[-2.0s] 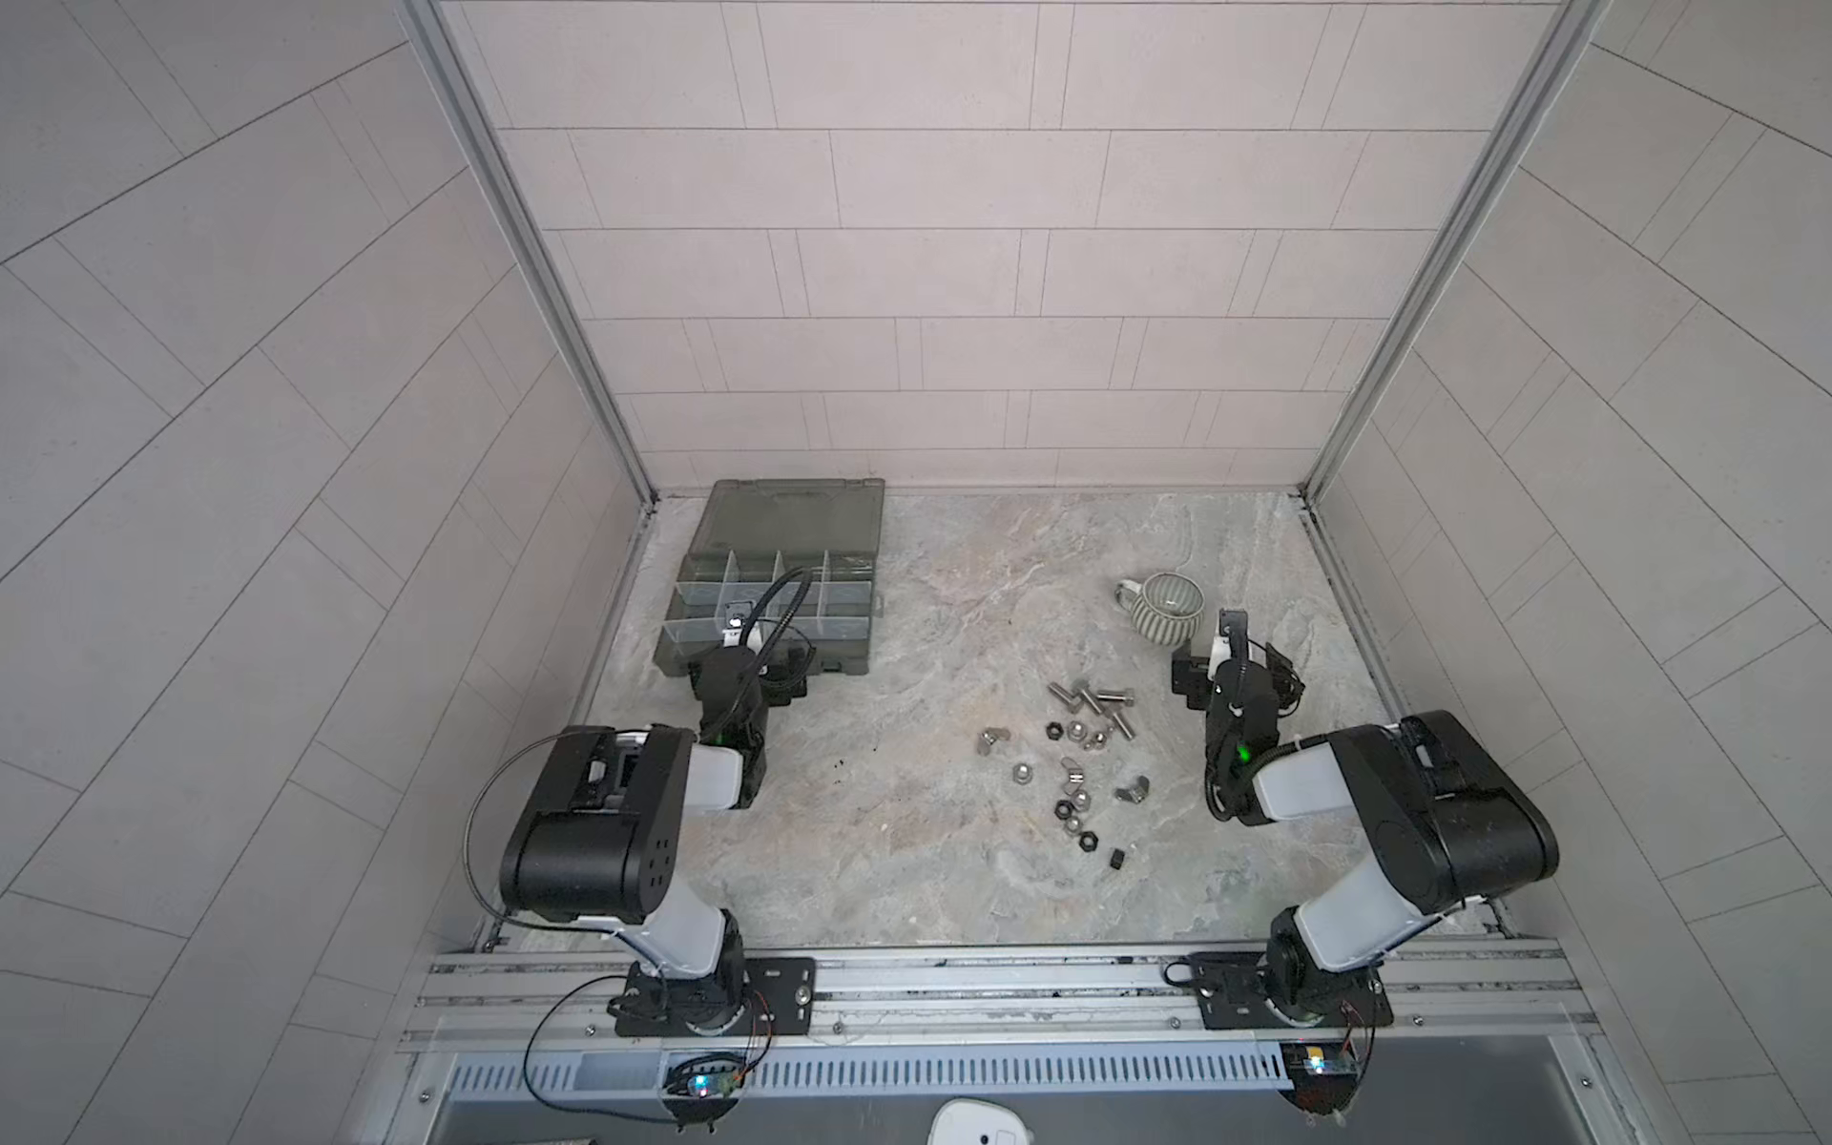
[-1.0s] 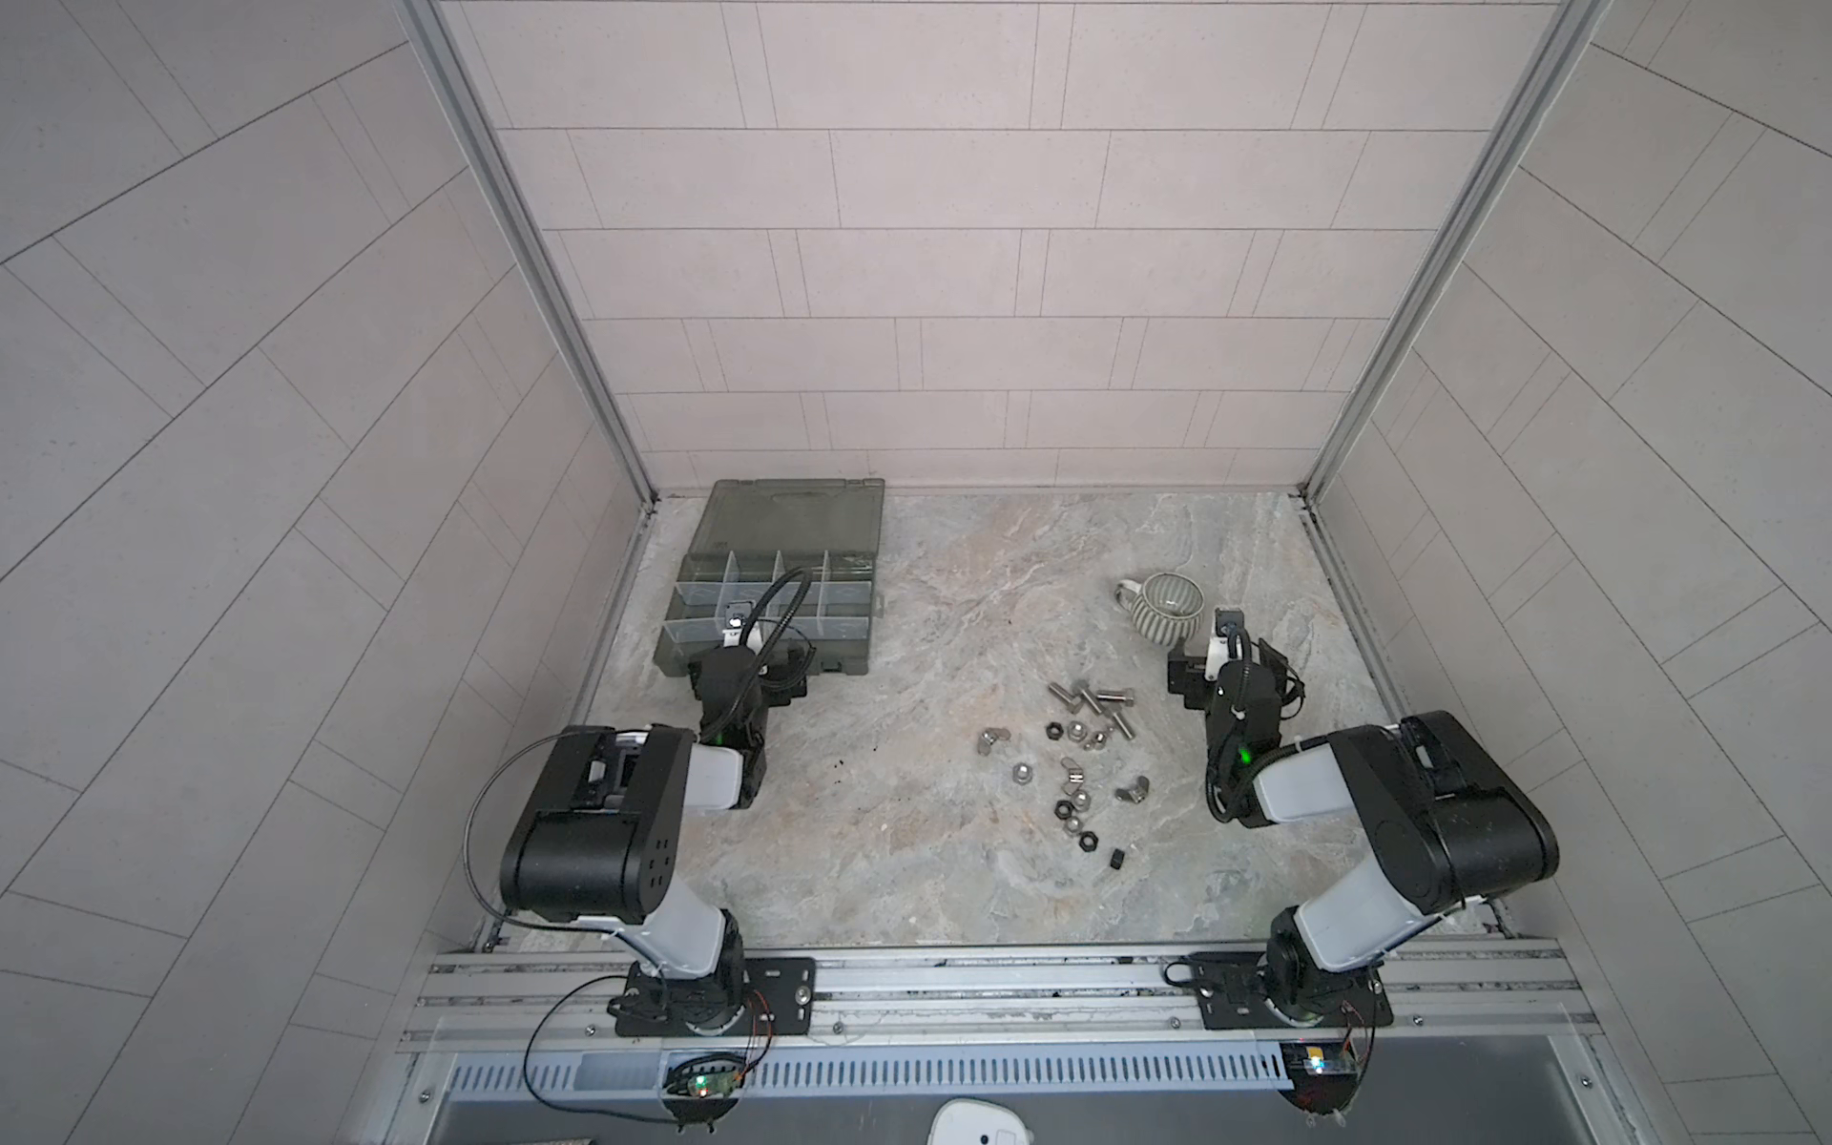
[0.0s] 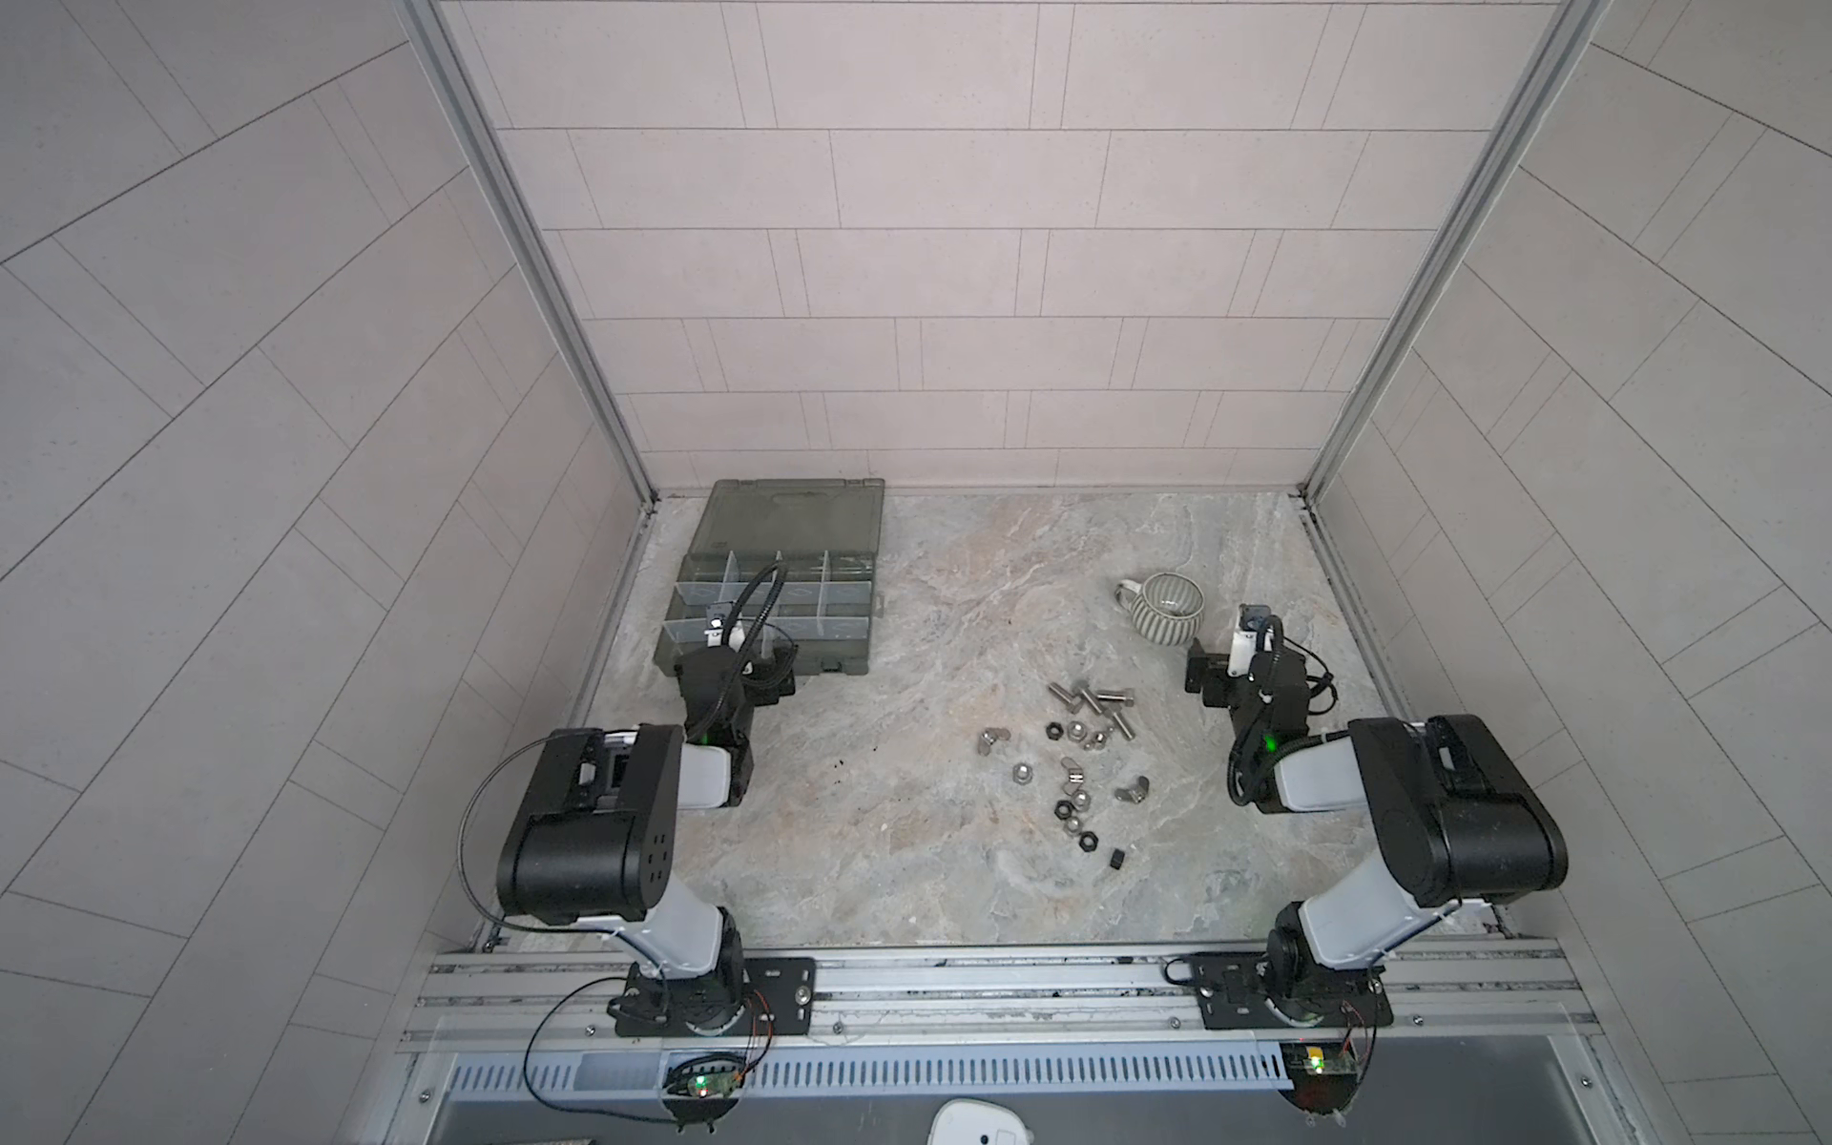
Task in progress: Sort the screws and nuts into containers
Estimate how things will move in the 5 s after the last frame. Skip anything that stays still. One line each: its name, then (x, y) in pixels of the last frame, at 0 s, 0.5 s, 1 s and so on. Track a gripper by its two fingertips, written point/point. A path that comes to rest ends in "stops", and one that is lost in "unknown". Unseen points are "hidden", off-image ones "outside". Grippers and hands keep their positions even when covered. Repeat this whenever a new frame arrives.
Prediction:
grey compartment organizer box: (776, 578) (776, 578) (776, 578) (776, 578) (776, 578) (776, 578) (776, 578) (783, 581) (820, 580) (868, 580) (900, 584)
left gripper: (693, 667)/(784, 667) (695, 659)/(789, 659) (728, 600)/(818, 600) (708, 588)/(789, 587) (674, 590)/(744, 587) (639, 592)/(699, 587) (665, 613)/(679, 613) (673, 622)/(685, 622) (706, 622)/(717, 622) (752, 618)/(764, 618) (786, 618)/(797, 618)
right gripper: (1194, 673)/(1291, 678) (1186, 637)/(1288, 643) (1120, 616)/(1218, 620) (1086, 629)/(1176, 628) (1062, 650)/(1144, 645) (1038, 671)/(1111, 661) (1031, 681)/(1100, 669) (1046, 674)/(1111, 663) (1054, 680)/(1112, 669) (1062, 694)/(1113, 685) (1068, 703)/(1118, 694)

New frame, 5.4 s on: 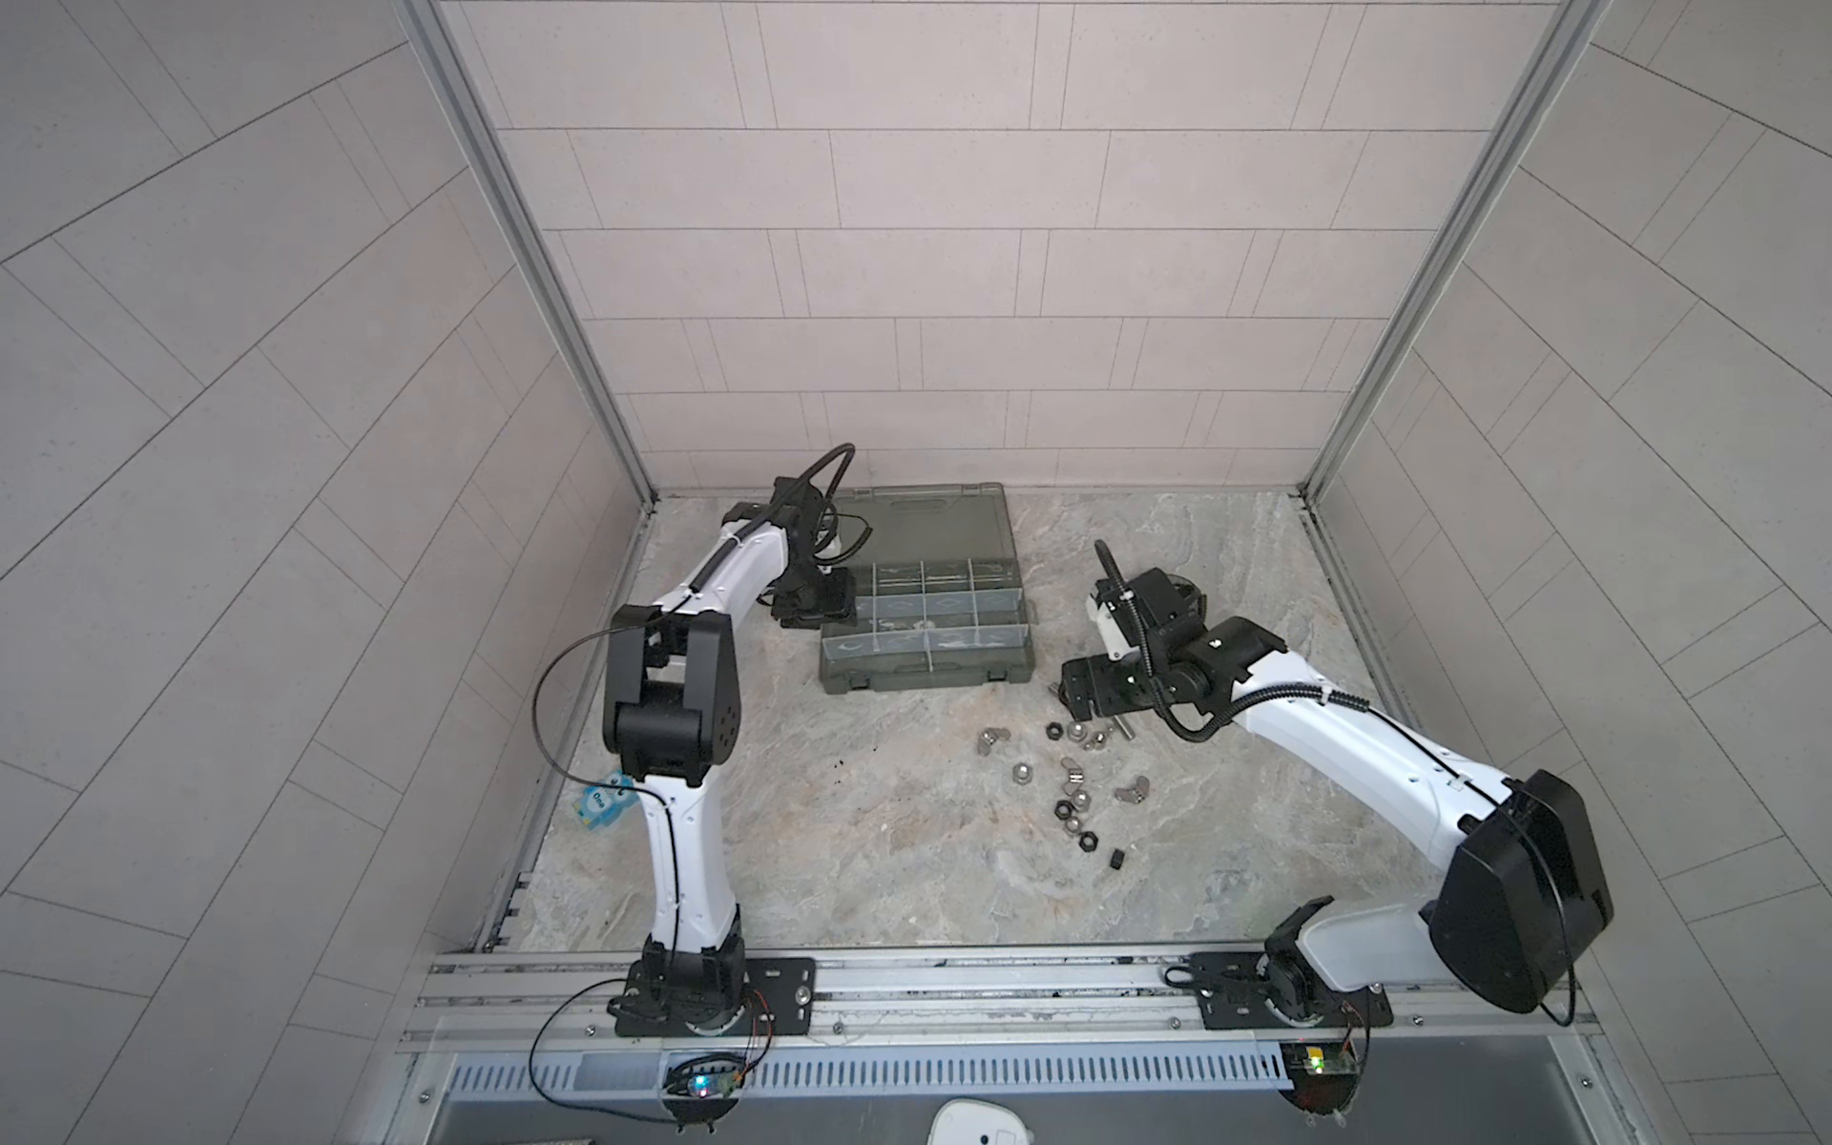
left gripper: (813, 618)/(824, 618) (899, 664)/(930, 681) (949, 719)/(978, 739) (964, 732)/(988, 752) (967, 733)/(988, 753) (973, 737)/(988, 749) (976, 736)/(988, 744) (970, 718)/(982, 727) (930, 667)/(942, 676) (856, 624)/(870, 630) (843, 622)/(858, 628)
right gripper: (1073, 710)/(1122, 701) (1099, 718)/(1151, 710) (1125, 740)/(1177, 736) (1154, 760)/(1205, 757) (1164, 769)/(1215, 768) (1167, 766)/(1218, 766) (1165, 764)/(1217, 761) (1156, 753)/(1208, 753) (1122, 710)/(1174, 707) (1068, 667)/(1119, 661) (1062, 656)/(1114, 650)

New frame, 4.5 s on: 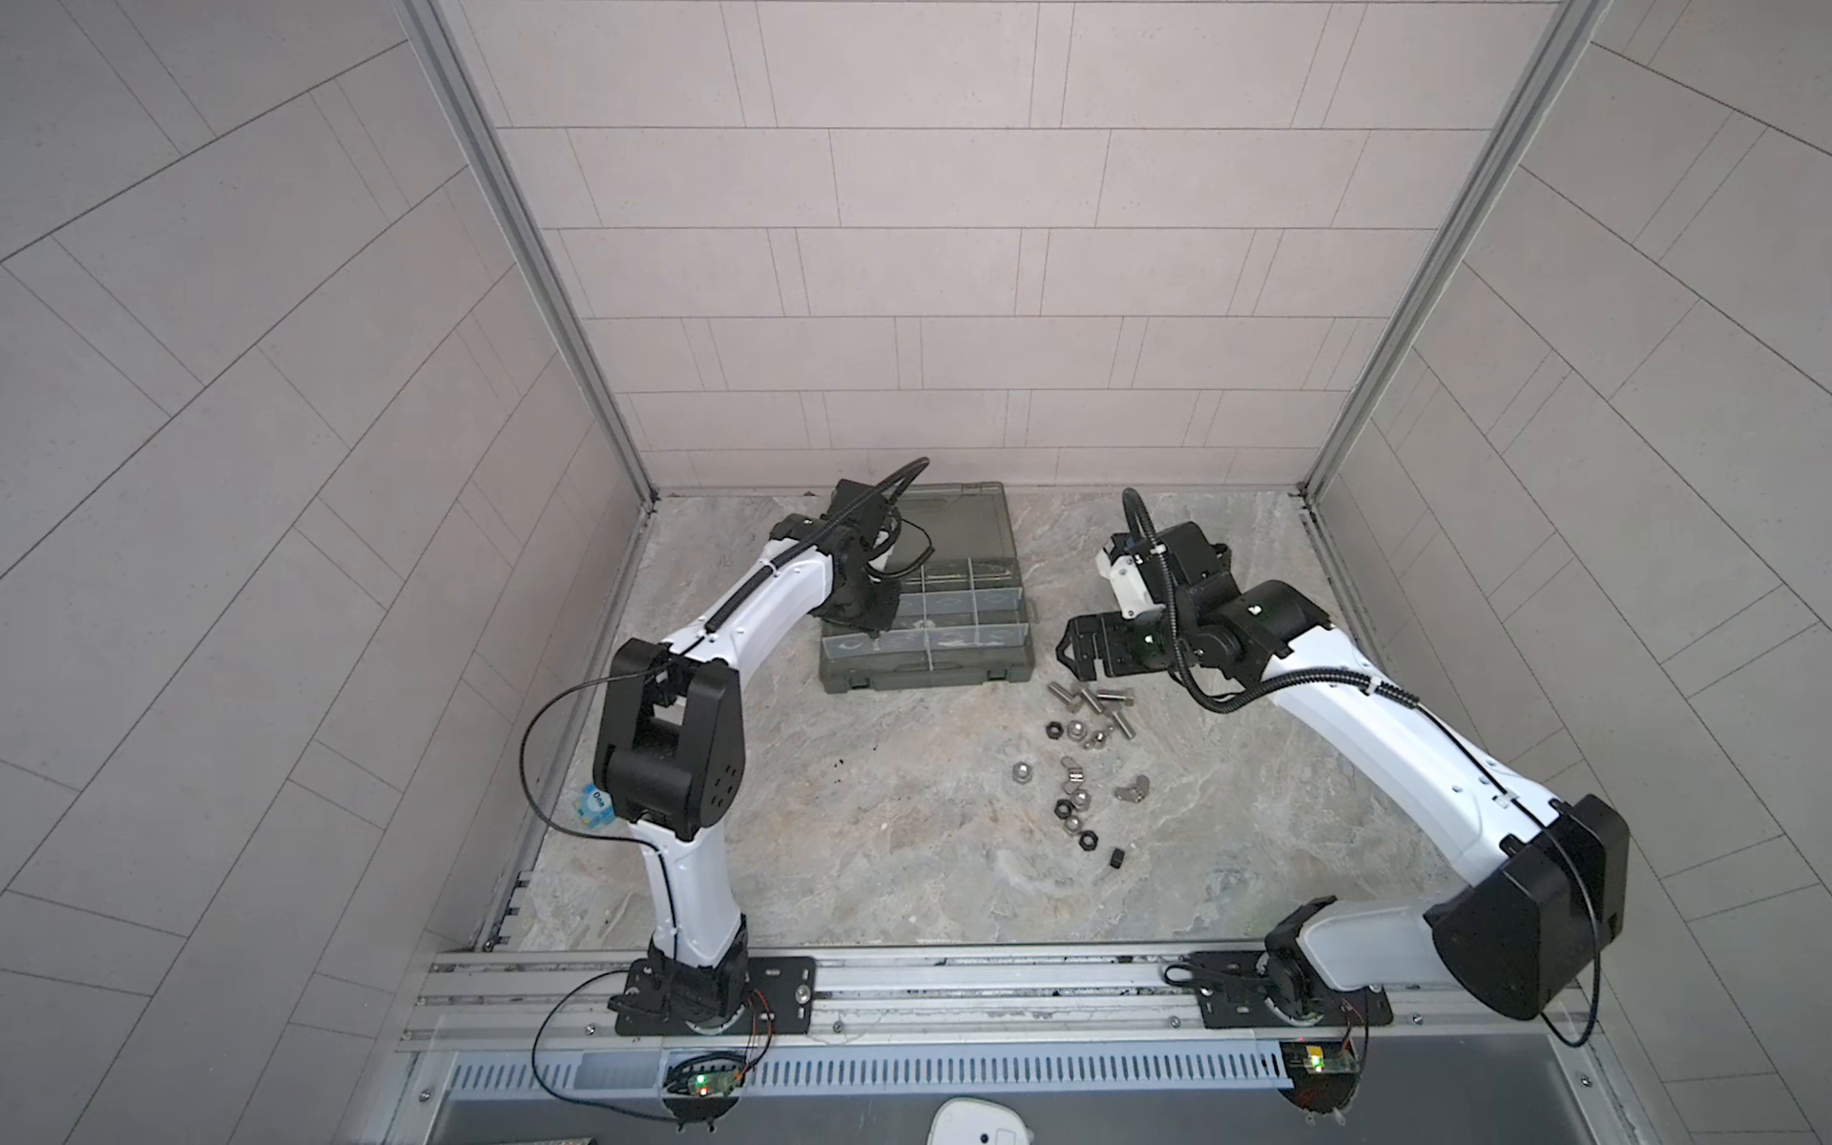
left gripper: (856, 624)/(870, 630) (843, 622)/(858, 628) (831, 620)/(853, 626) (854, 624)/(886, 631) (947, 658)/(976, 670) (992, 684)/(1021, 698) (1002, 710)/(1030, 727) (956, 681)/(985, 696) (913, 687)/(942, 701) (895, 689)/(923, 701) (887, 690)/(916, 701)
right gripper: (1068, 667)/(1119, 661) (1062, 656)/(1114, 650) (1061, 651)/(1113, 644) (1082, 662)/(1132, 654) (1134, 693)/(1182, 690) (1169, 734)/(1216, 735) (1174, 767)/(1211, 773) (1142, 784)/(1174, 793) (1125, 793)/(1151, 804) stops

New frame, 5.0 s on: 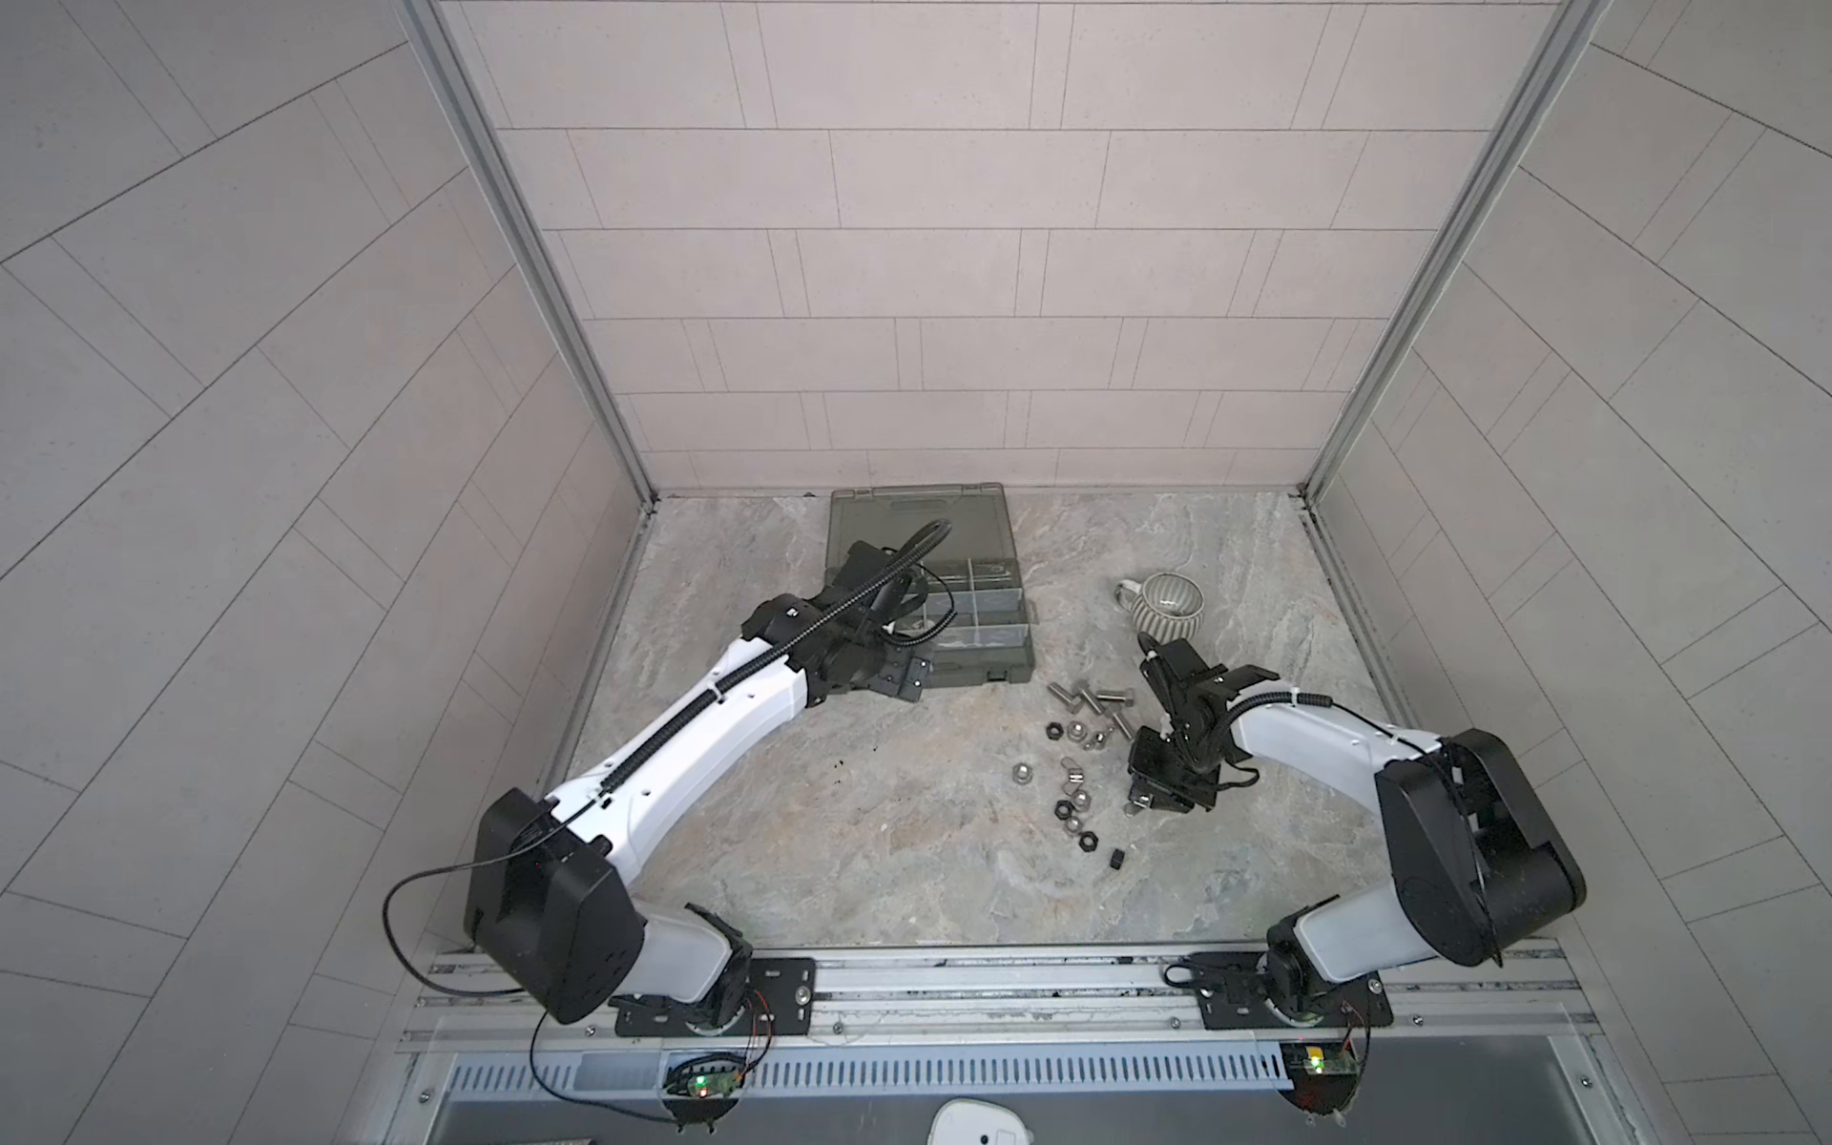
silver wing nut: (1136, 799) (1136, 795) (1123, 764) (1034, 690) (951, 648) hidden hidden hidden (847, 627) hidden hidden
left gripper: (887, 690)/(916, 701) (882, 688)/(912, 700) (858, 681)/(889, 691) (818, 667)/(851, 671) (801, 682)/(835, 683) (794, 692)/(828, 690) (787, 696)/(821, 693) (784, 694)/(818, 689) (789, 674)/(822, 670) (896, 646)/(927, 647) (949, 646)/(981, 649)
right gripper: (1131, 796)/(1145, 804) (1131, 790)/(1145, 797) (1117, 759)/(1132, 762) (1028, 685)/(1043, 685) (946, 642)/(960, 642) (881, 624)/(894, 622) (839, 615)/(853, 610) (855, 610)/(875, 606) (943, 590)/(968, 591) (1076, 677)/(1102, 680) (1122, 717)/(1150, 720)

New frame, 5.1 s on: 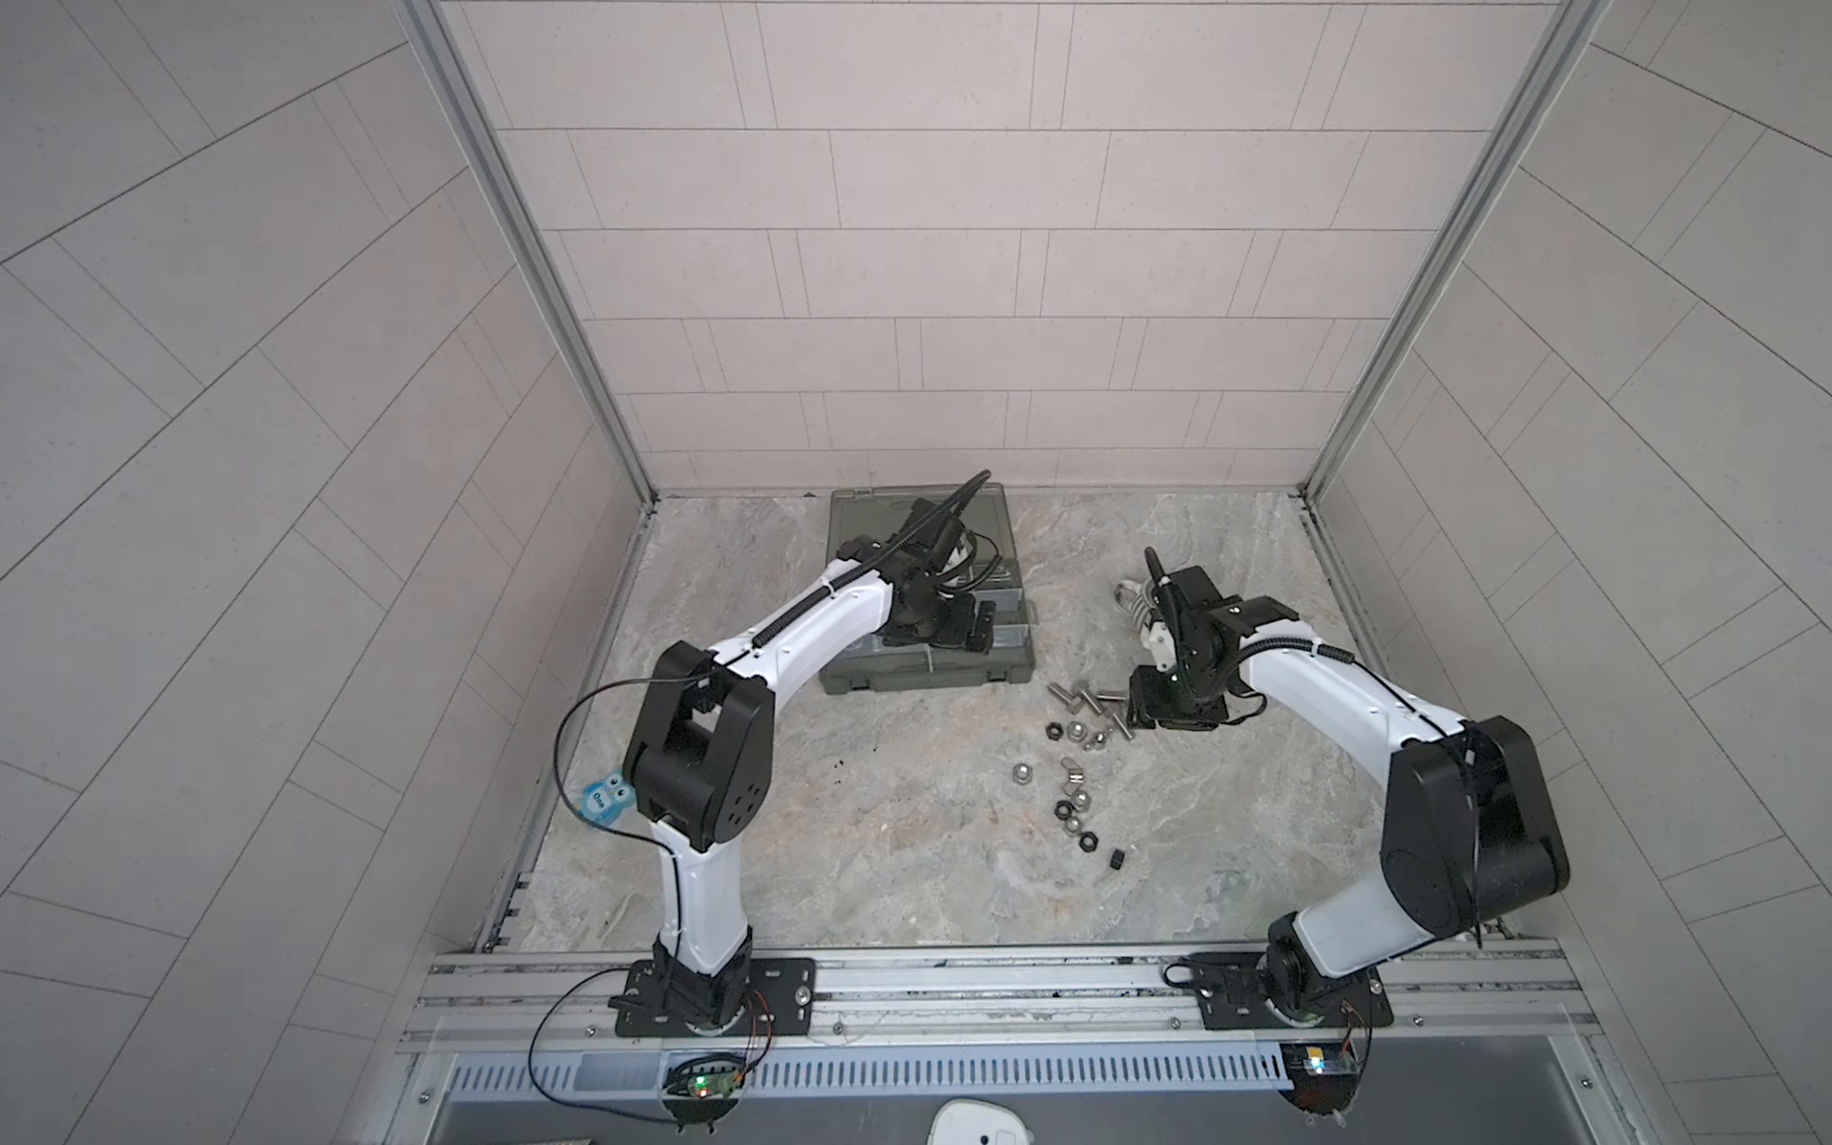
silver hex nut: (1076, 730) hidden hidden hidden hidden hidden hidden hidden hidden hidden (1025, 724)
left gripper: (956, 647)/(988, 650) (1018, 691)/(1044, 702) (1077, 734)/(1097, 751) (1082, 747)/(1102, 764) (1080, 744)/(1099, 761) (1084, 744)/(1102, 757) (1072, 739)/(1087, 750) (1042, 733)/(1057, 745) (1033, 734)/(1050, 749) (1035, 734)/(1055, 751) (1053, 728)/(1070, 745)
right gripper: (1128, 721)/(1156, 724) (1172, 741)/(1204, 743) (1215, 760)/(1249, 763) (1231, 784)/(1265, 790) stops

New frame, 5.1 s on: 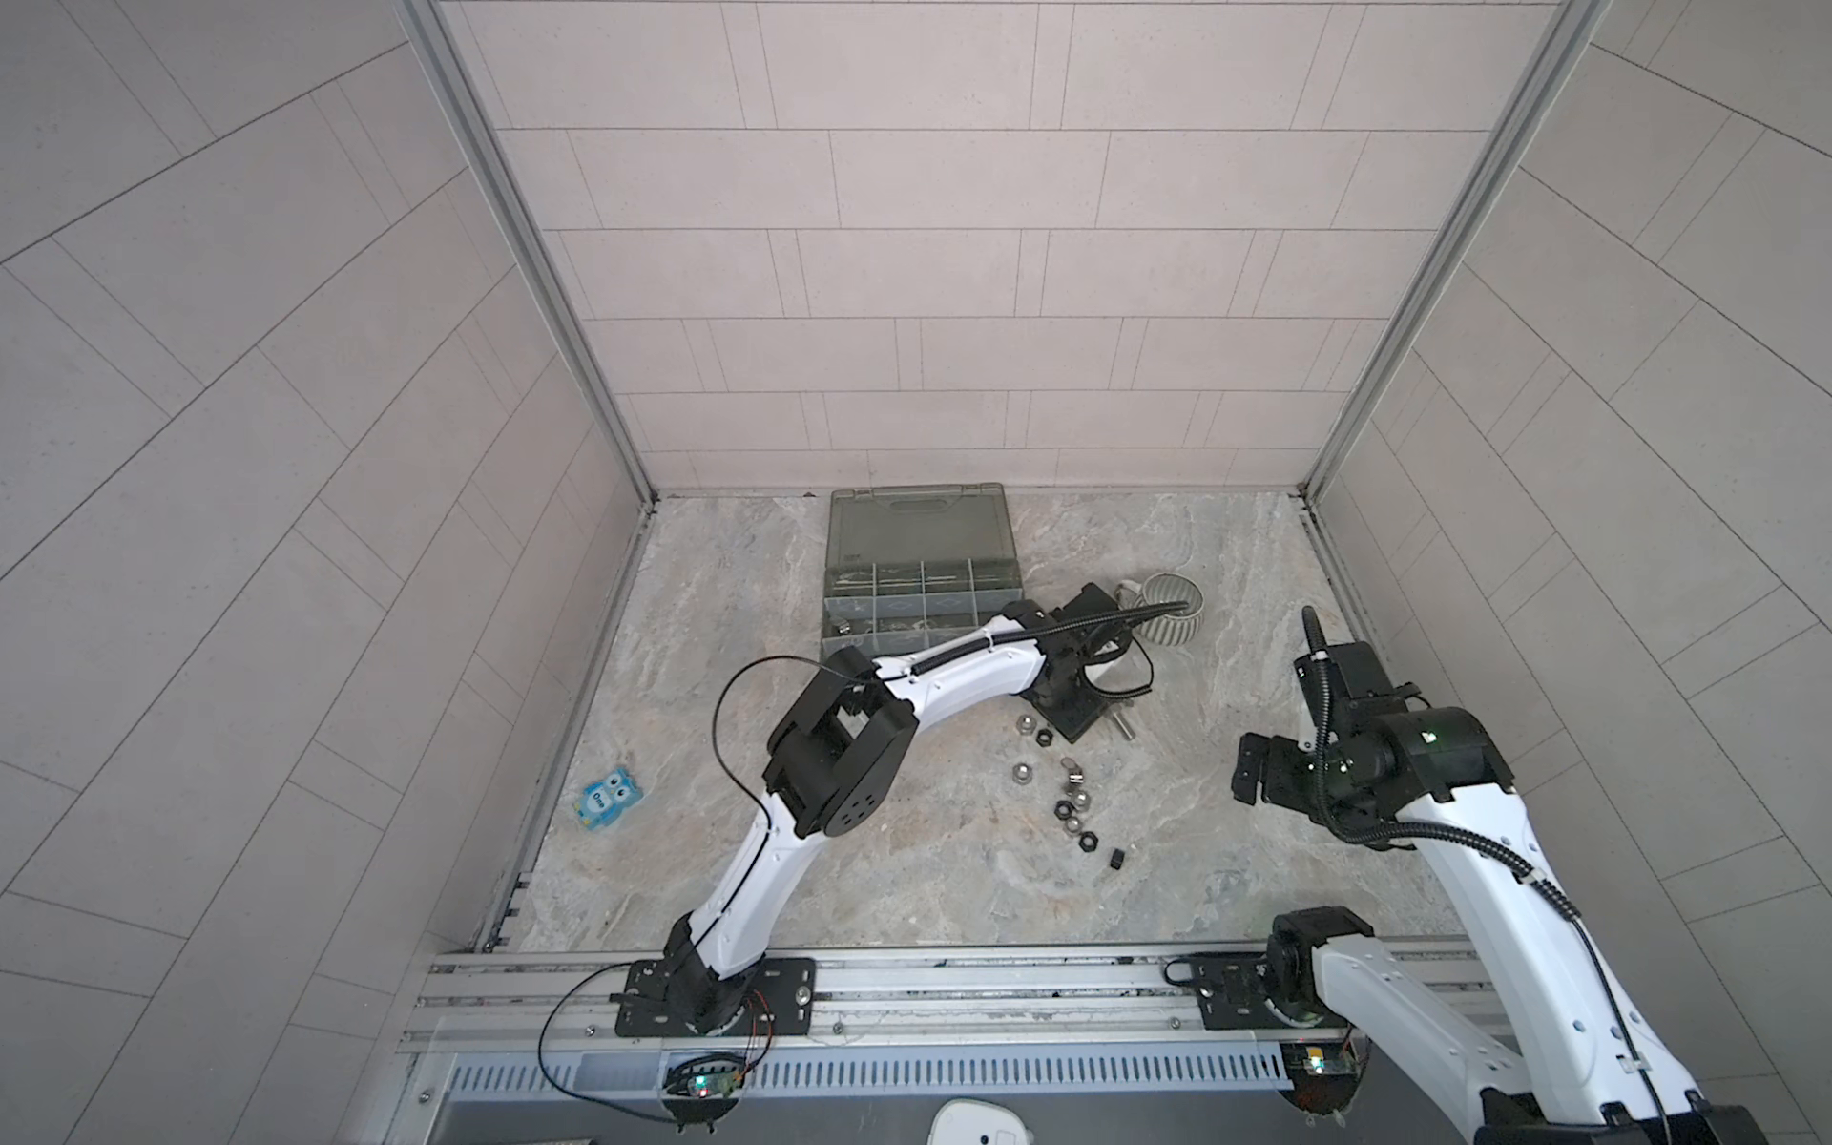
left gripper: (1056, 727)/(1073, 744) (1056, 732)/(1073, 745) (1057, 736)/(1071, 747) (1059, 736)/(1071, 745) (1048, 739)/(1059, 747) (994, 685)/(1006, 693) (896, 630)/(910, 635) (870, 624)/(885, 628) (844, 618)/(859, 621) (836, 634)/(866, 636) (836, 665)/(868, 666)
right gripper: (1237, 796)/(1271, 801) (1237, 796)/(1271, 801) (1237, 795)/(1271, 801) (1237, 793)/(1271, 799) (1228, 781)/(1262, 787) (1201, 749)/(1235, 755) (1151, 701)/(1185, 707) (1132, 674)/(1167, 677) (1114, 647)/(1148, 647) (1104, 688)/(1136, 684) (1084, 741)/(1111, 737)

